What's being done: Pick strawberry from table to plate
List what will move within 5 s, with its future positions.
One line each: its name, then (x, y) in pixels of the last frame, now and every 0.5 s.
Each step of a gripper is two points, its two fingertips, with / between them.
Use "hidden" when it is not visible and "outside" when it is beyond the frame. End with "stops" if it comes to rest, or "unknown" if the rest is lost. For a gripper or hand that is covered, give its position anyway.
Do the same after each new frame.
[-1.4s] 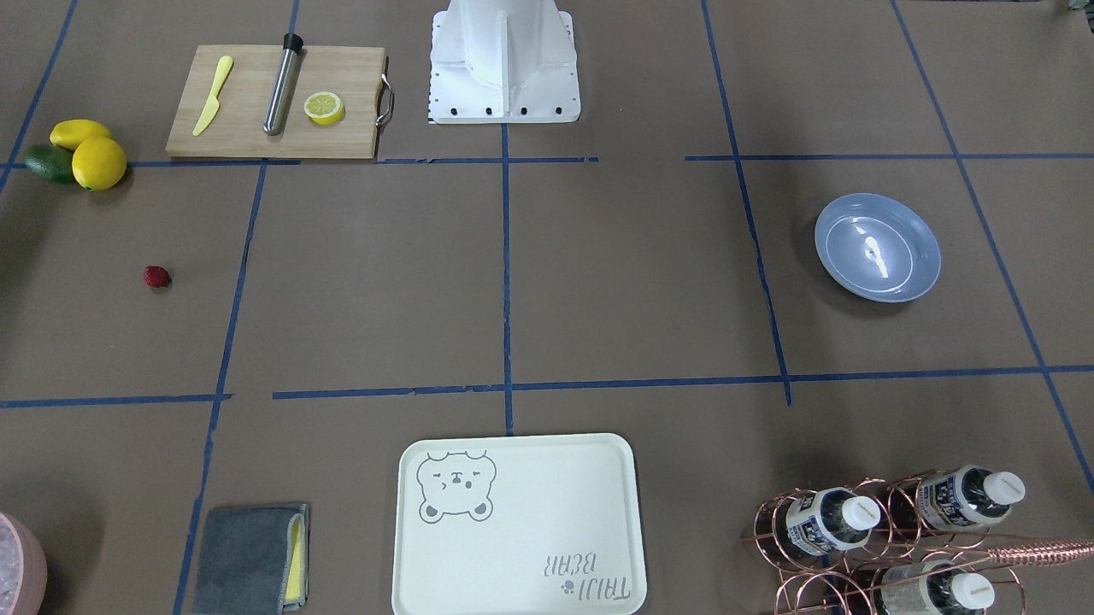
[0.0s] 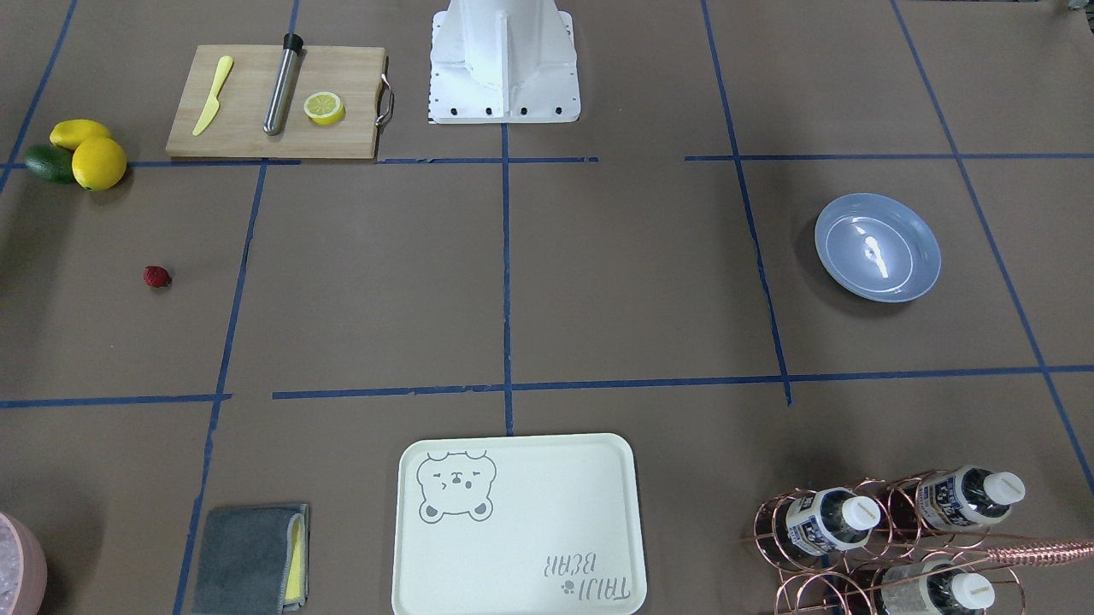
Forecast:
blue plate: (877, 248) (877, 248) (877, 248) (877, 248) (877, 248) (873, 249) (868, 251) (812, 248) (723, 243) (598, 242) (534, 243)
robot's left gripper: outside outside outside/(1035, 239) (1023, 278)/(964, 259) (979, 272)/(933, 259) (943, 268)/(917, 262) (927, 264)/(924, 264) (893, 249)/(890, 248) (814, 253)/(811, 252) (659, 255)/(657, 254) (577, 254)/(574, 253)

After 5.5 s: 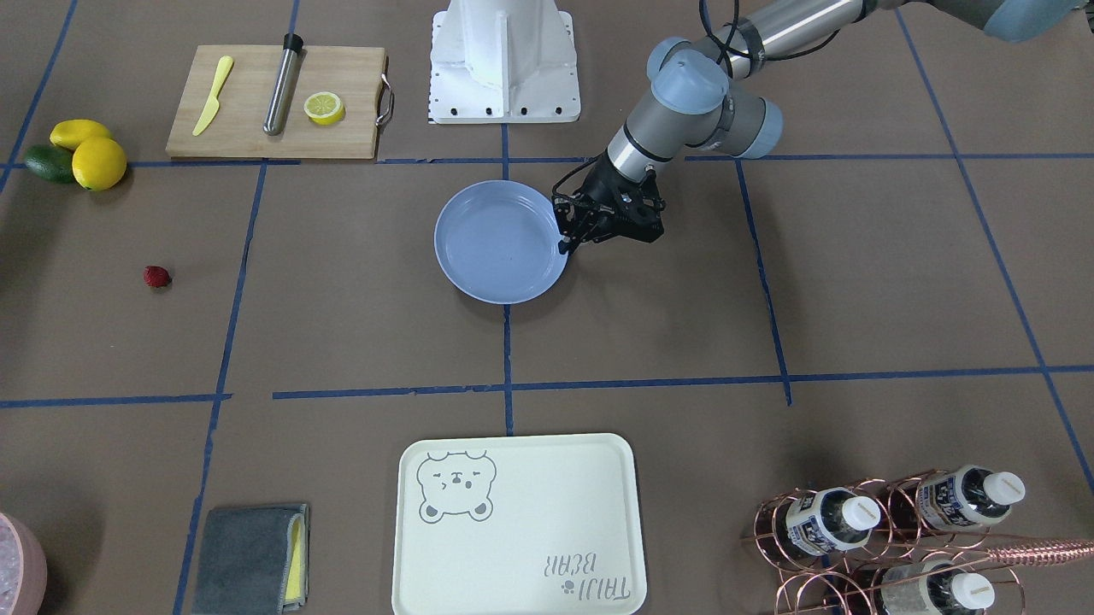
robot's left gripper: (562, 252)/(559, 251) (561, 251)/(558, 251) (564, 253)/(560, 252) (583, 258)/(553, 250) (671, 279)/(612, 261) (913, 315)/(839, 289) outside/(1083, 270) outside outside stops
robot's right gripper: outside outside outside outside outside outside outside outside outside (75, 259)/(3, 277) (163, 268)/(96, 282)

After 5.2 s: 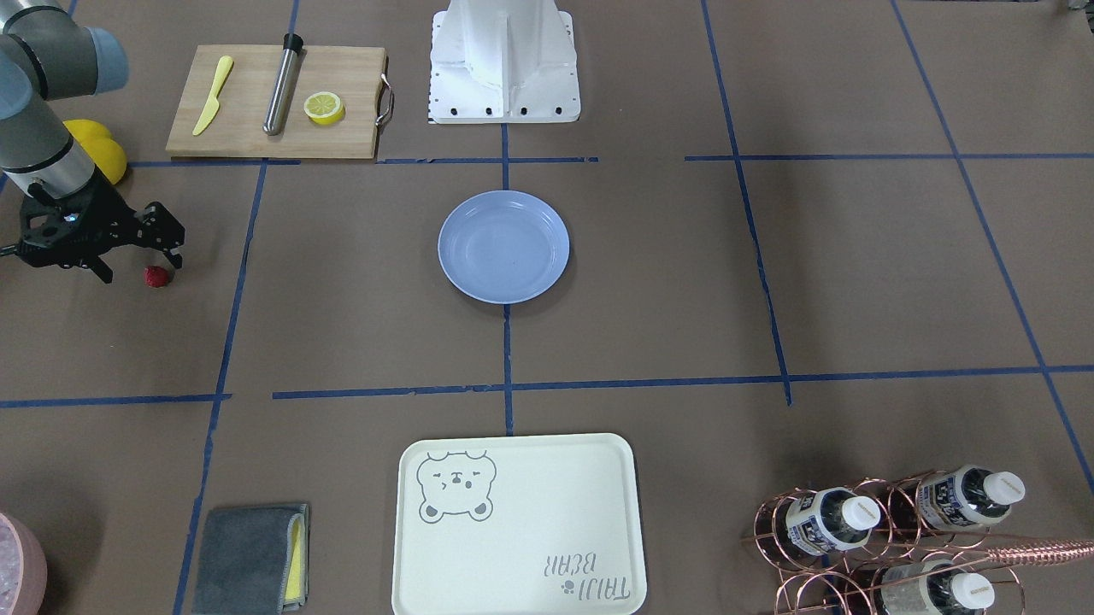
red strawberry: (157, 277) (157, 277) (157, 277) (157, 277) (157, 277) (205, 273) (335, 263) (429, 258) (500, 255) stops
robot's right gripper: (177, 267)/(112, 281) (182, 277)/(120, 289) (184, 279)/(124, 290) (180, 279)/(127, 289) (171, 282)/(138, 289) (193, 278)/(171, 282) (339, 265)/(317, 267) (474, 277)/(453, 276) (516, 265)/(496, 264) stops

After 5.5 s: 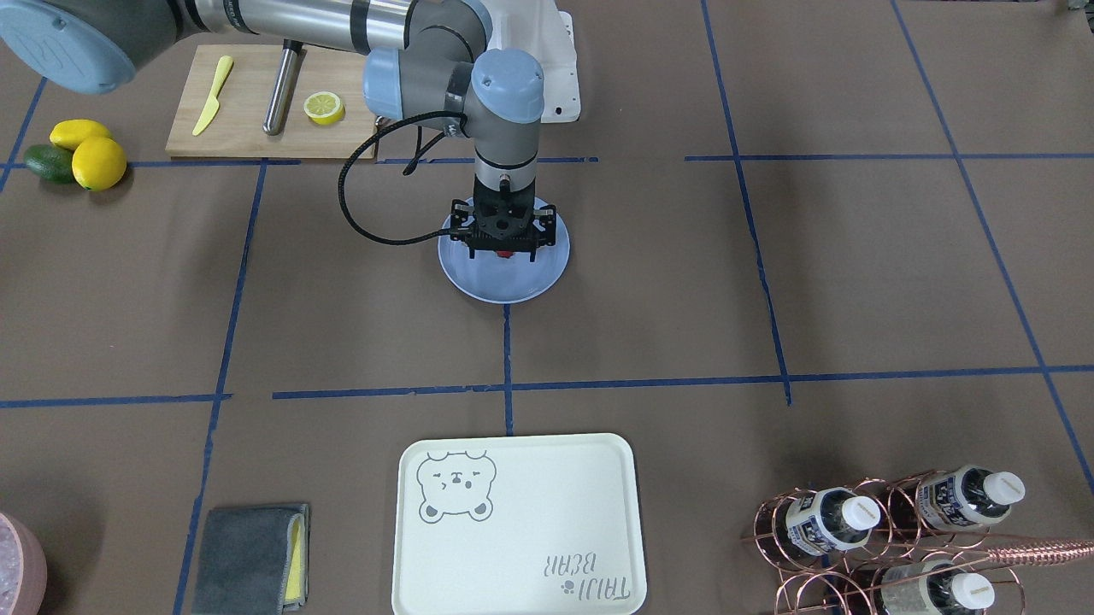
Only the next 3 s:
robot's right gripper: (527, 260)/(476, 258) (432, 300)/(364, 303) (134, 324)/(47, 341) outside outside outside outside

